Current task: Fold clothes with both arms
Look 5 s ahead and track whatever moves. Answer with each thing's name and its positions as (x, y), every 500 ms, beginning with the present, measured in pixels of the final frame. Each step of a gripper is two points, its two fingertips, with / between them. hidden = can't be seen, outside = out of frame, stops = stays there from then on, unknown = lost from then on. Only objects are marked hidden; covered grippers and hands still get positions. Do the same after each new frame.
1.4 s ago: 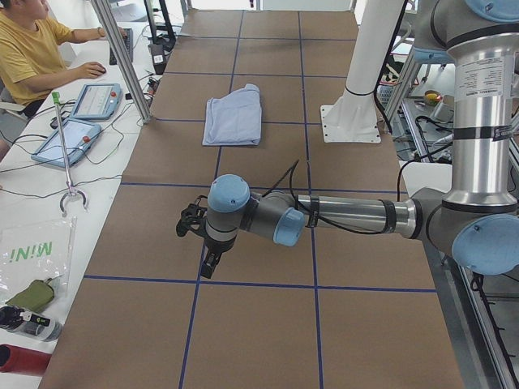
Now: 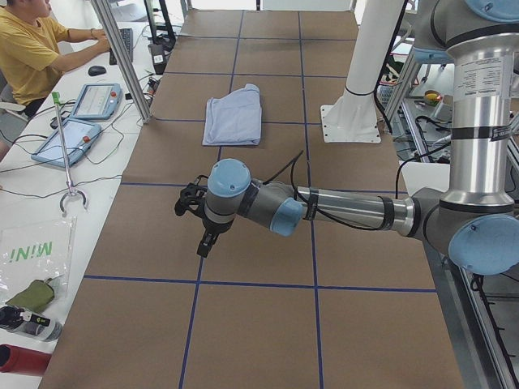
robot's left gripper: (205, 252)/(219, 226) (207, 256)/(221, 230) (208, 259)/(221, 233) (208, 261)/(221, 235) (206, 270)/(218, 244) stops

